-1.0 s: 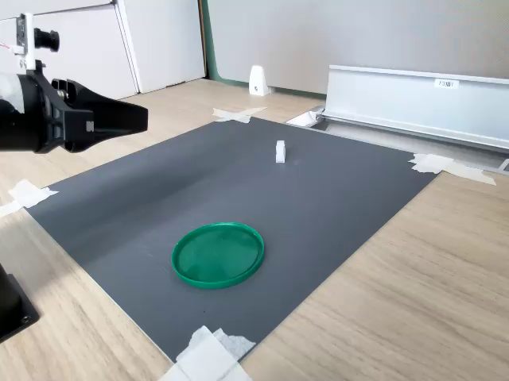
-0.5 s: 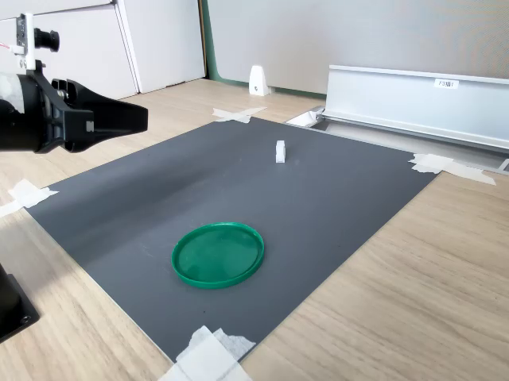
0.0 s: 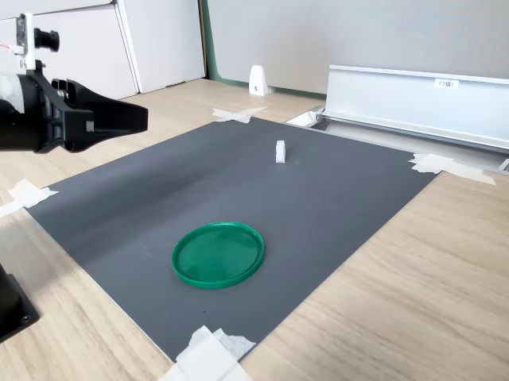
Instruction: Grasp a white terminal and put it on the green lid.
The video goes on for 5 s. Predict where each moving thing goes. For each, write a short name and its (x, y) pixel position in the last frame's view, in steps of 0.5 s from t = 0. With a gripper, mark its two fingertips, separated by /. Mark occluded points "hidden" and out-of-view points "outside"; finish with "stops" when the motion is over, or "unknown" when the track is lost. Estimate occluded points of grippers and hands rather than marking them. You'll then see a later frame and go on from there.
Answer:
white terminal block: (280, 152) (280, 152) (280, 152) (280, 152) (280, 152) (280, 152) (280, 152) (279, 146) (276, 136) (239, 147) (149, 190)
gripper: (138, 120)/(138, 120) (138, 120)/(138, 120) (138, 69)/(138, 69) (164, 96)/(164, 96) (228, 109)/(243, 110) (247, 111)/(291, 118) (255, 142)/(297, 151) (258, 147)/(297, 155) (273, 150)/(279, 152) (243, 120)/(250, 120) (146, 187)/(153, 188)

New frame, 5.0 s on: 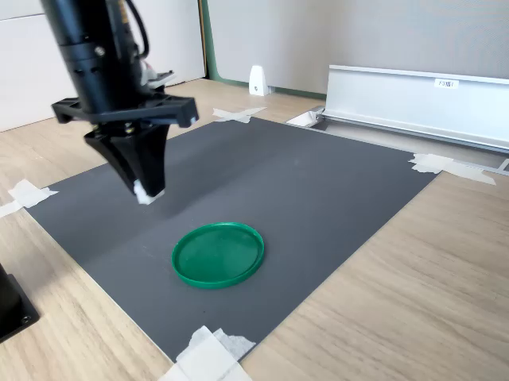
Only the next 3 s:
white terminal block: (149, 190) (153, 202) (195, 239) (214, 238) (221, 237) stops
gripper: (146, 187)/(153, 188) (150, 198)/(157, 200) (190, 236)/(198, 238) (217, 236)/(225, 238) (200, 234)/(246, 245) (200, 145)/(242, 144) outside

